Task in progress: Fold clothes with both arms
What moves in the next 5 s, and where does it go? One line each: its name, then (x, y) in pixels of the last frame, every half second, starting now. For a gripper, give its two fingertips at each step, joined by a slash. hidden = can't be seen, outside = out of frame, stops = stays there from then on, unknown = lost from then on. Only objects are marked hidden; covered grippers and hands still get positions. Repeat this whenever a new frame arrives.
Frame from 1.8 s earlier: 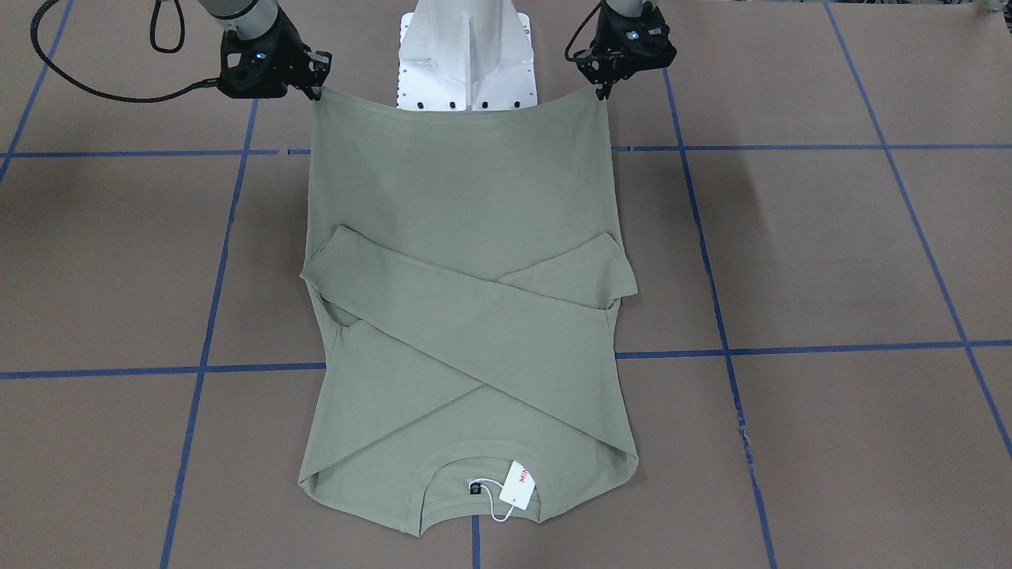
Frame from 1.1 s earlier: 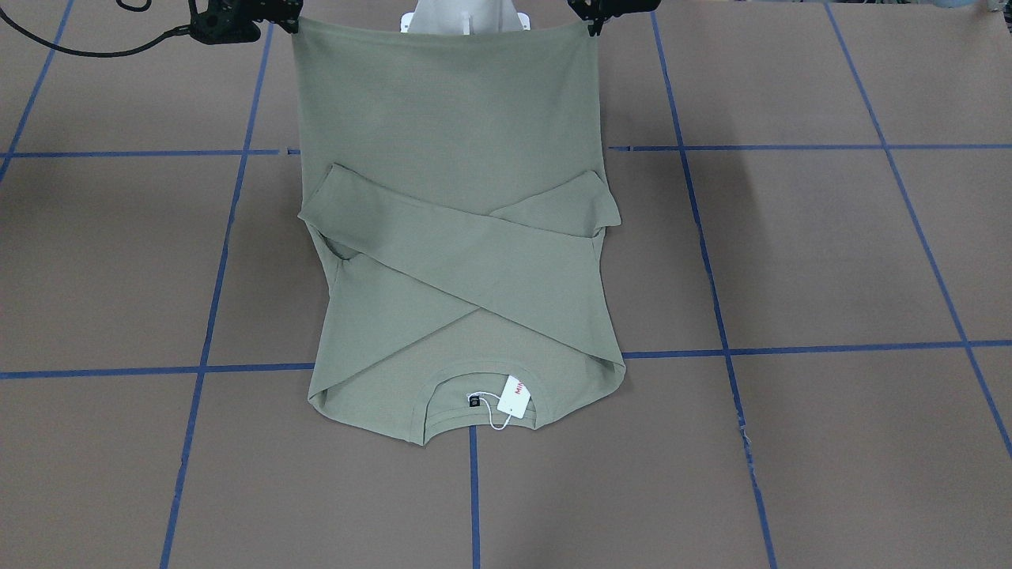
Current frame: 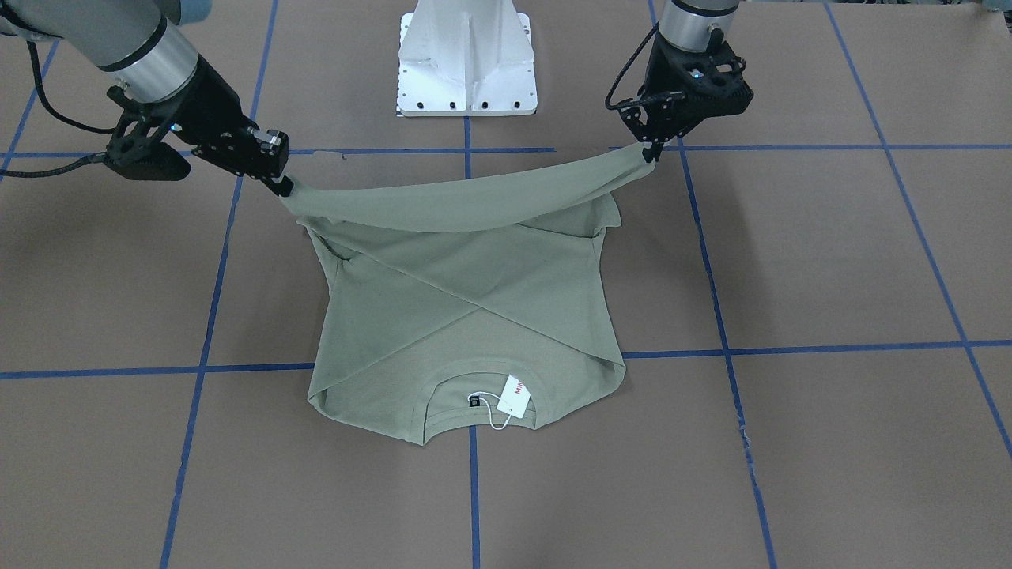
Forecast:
green long-sleeve shirt: (465, 296) (464, 306) (463, 316) stops
robot's left gripper: (650, 161)/(649, 161) (658, 227)/(657, 227) (651, 299)/(649, 300) (649, 341)/(648, 342) (656, 356)/(655, 356) (658, 357)/(656, 358) (656, 357)/(654, 357) (653, 357)/(652, 357) (657, 355)/(634, 359) (671, 341)/(615, 348) (671, 334)/(615, 341)
robot's right gripper: (288, 193)/(287, 193) (277, 284)/(275, 283) (280, 338)/(279, 337) (281, 352)/(279, 351) (285, 367)/(284, 366) (277, 377)/(275, 377) (273, 381)/(271, 381) (285, 377)/(283, 376) (314, 371)/(278, 361) (323, 322)/(271, 313) (328, 249)/(279, 244)

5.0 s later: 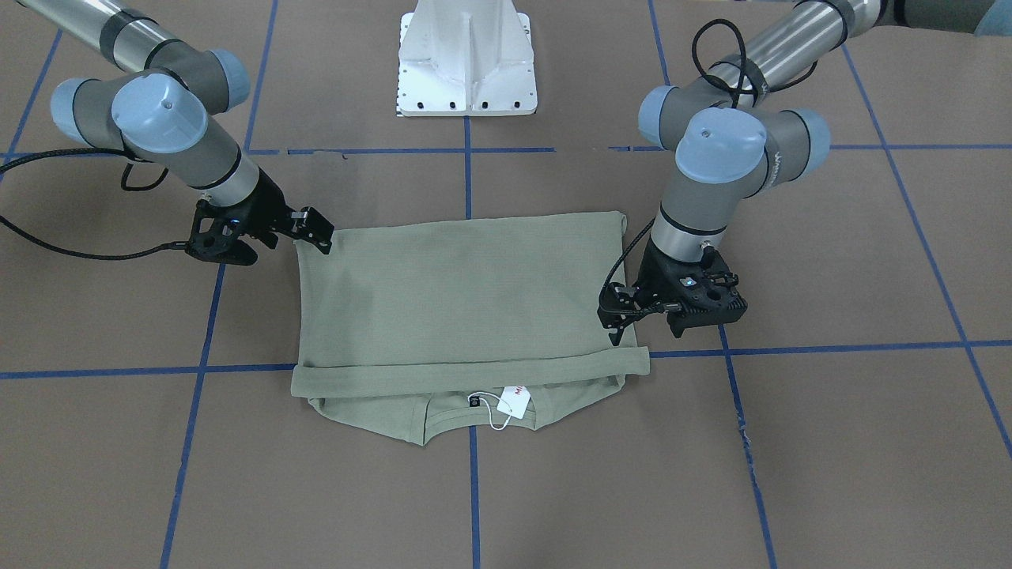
green long-sleeve shirt: (465, 321) (465, 321) (464, 320) (459, 318) (416, 275) (368, 226) (349, 207) stops
robot's left gripper: (671, 335)/(615, 341) (669, 333)/(613, 339) (669, 333)/(613, 339) (668, 333)/(612, 339) (664, 330)/(607, 335) (654, 324)/(598, 330) (631, 305)/(575, 307) (580, 229)/(529, 226) (536, 179)/(489, 175) (534, 176)/(488, 174) (527, 182)/(488, 180)
robot's right gripper: (327, 252)/(278, 247) (332, 240)/(286, 235) (321, 241)/(302, 239) (307, 232)/(304, 232) (271, 167)/(269, 167) (269, 75)/(264, 75) (291, 66)/(255, 63) (293, 125)/(247, 120) (274, 156)/(229, 151) (273, 163)/(228, 158) (271, 165)/(226, 159)

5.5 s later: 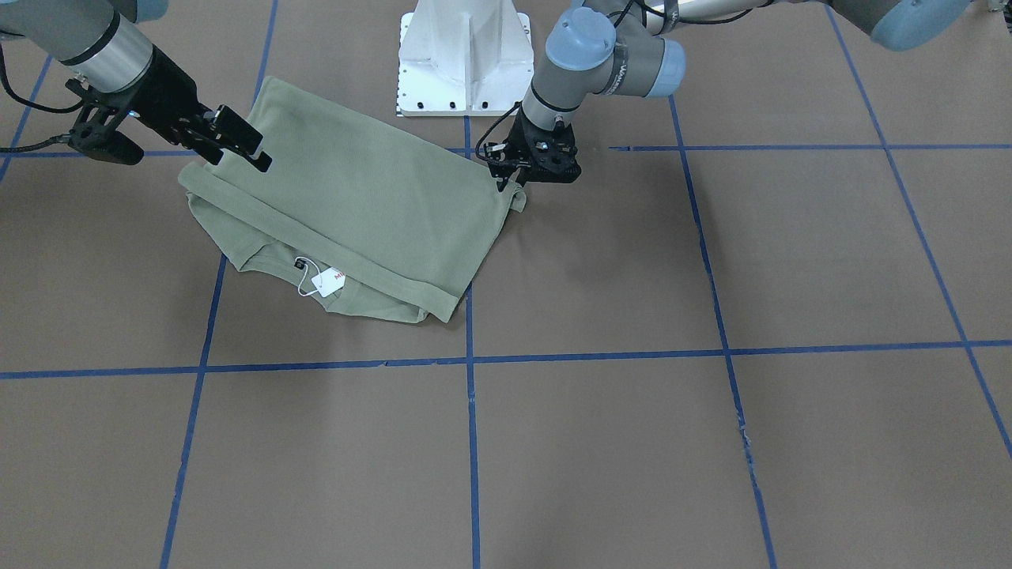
green long-sleeve shirt: (349, 207) (362, 217) (380, 237) (407, 277) (434, 318) (450, 342) stops
robot's left gripper: (516, 189)/(499, 188) (517, 204)/(514, 204) (539, 260)/(536, 260) (578, 340)/(574, 340) (568, 422)/(563, 422) (552, 469)/(533, 470) (598, 480)/(537, 483) (649, 436)/(589, 435) (683, 369)/(625, 363) (695, 319)/(637, 311) (692, 315)/(635, 306)
robot's right gripper: (267, 167)/(223, 161) (266, 168)/(221, 162) (263, 169)/(219, 162) (263, 170)/(219, 164) (265, 169)/(221, 164) (264, 169)/(220, 164) (256, 176)/(211, 170) (263, 208)/(215, 203) (300, 235)/(243, 232) (375, 212)/(318, 212) (404, 200)/(351, 202)

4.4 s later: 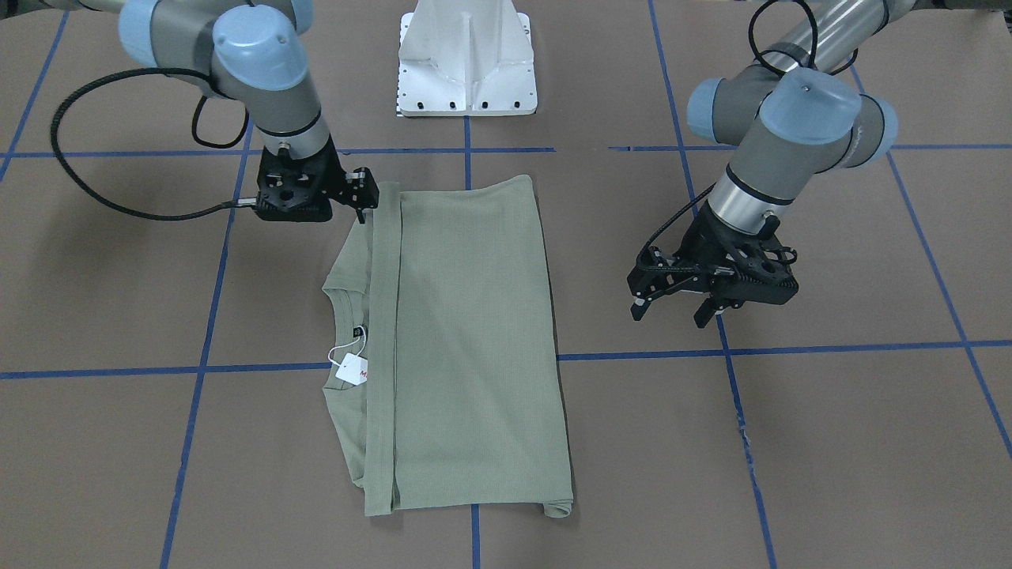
robot's left gripper: (694, 324)/(636, 317) (693, 315)/(635, 307) (691, 314)/(634, 306) (688, 313)/(631, 305) (685, 312)/(628, 304) (673, 307)/(617, 298) stops
robot's right gripper: (362, 219)/(304, 218) (400, 200)/(346, 202) (413, 207)/(361, 208) (401, 207)/(350, 206) (390, 208)/(338, 206) (350, 208)/(296, 205) (332, 205)/(276, 205) (366, 232)/(310, 235) (377, 247)/(323, 252) stops

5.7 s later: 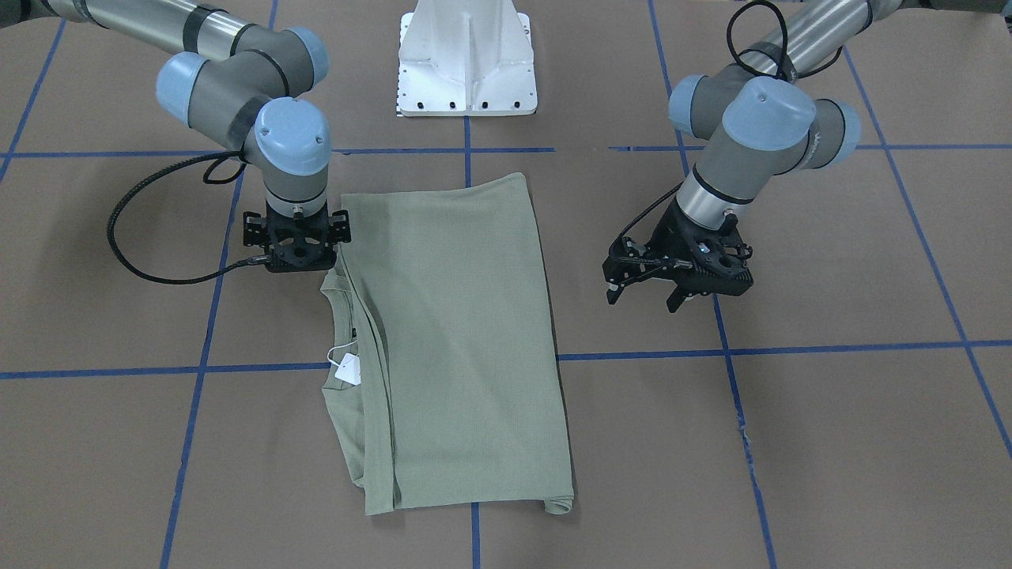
robot's left gripper: (666, 309)/(611, 301) (663, 306)/(607, 297) (666, 303)/(609, 292) (666, 297)/(608, 283) (666, 294)/(608, 280) (664, 294)/(606, 279) (662, 289)/(603, 273) (665, 288)/(606, 273) (673, 293)/(613, 278) stops
robot's right gripper: (329, 249)/(273, 251) (326, 258)/(267, 262) (371, 298)/(312, 307) (393, 331)/(335, 340) (388, 338)/(330, 347) (365, 342)/(306, 351) (317, 357)/(256, 365) (331, 374)/(267, 384) (372, 397)/(308, 410) (387, 407)/(325, 420) (386, 417)/(325, 431)

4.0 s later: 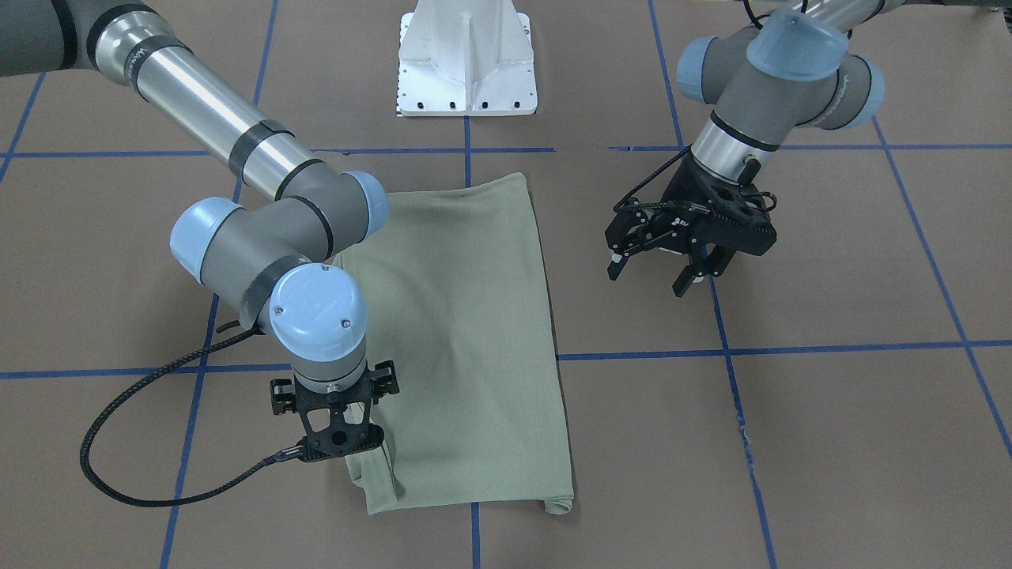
robot's left gripper: (672, 293)/(612, 277) (673, 294)/(613, 278) (673, 294)/(613, 278) (674, 294)/(614, 278) (674, 294)/(614, 278) (668, 289)/(609, 273) (626, 249)/(574, 240) (565, 208)/(520, 214) (529, 179)/(487, 192) (529, 178)/(491, 192) (530, 188)/(496, 200)
robot's right gripper: (371, 397)/(306, 409) (385, 406)/(323, 419) (387, 417)/(326, 431) (366, 436)/(303, 450) (333, 462)/(267, 477) (341, 463)/(273, 479) (355, 395)/(287, 412) (354, 289)/(292, 300) (332, 235)/(271, 246) (328, 228)/(269, 238) (330, 227)/(270, 237)

